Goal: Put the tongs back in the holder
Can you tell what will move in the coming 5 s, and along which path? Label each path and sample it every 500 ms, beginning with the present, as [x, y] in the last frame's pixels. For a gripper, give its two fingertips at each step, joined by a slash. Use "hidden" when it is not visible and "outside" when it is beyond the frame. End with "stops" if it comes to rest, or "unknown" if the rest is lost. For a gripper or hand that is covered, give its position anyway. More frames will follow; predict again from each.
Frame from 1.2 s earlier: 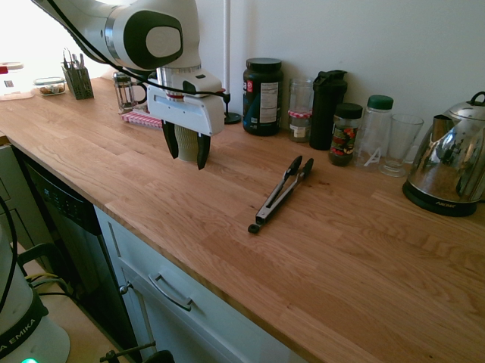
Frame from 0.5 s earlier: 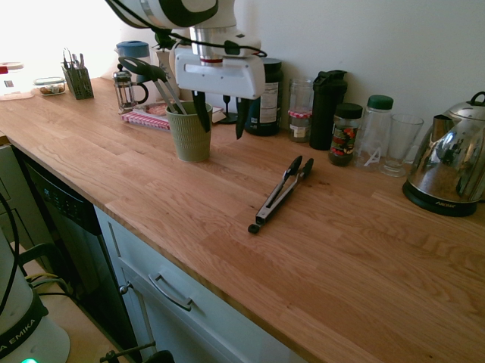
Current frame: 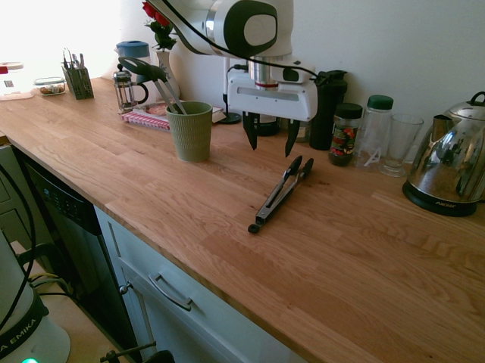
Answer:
black and silver tongs: [282, 192] [282, 192] [284, 193] [283, 193] [285, 193] [294, 180] [303, 127] [277, 103] [238, 92] [200, 82] [198, 89]
gripper: [288, 154]/[258, 147] [296, 174]/[266, 166] [298, 179]/[269, 171] [298, 179]/[278, 173] [294, 181]/[285, 178] [297, 172]/[296, 172] [305, 102]/[305, 102] [256, 12]/[256, 12] [185, 10]/[185, 10] [188, 51]/[188, 51] [195, 76]/[195, 76]

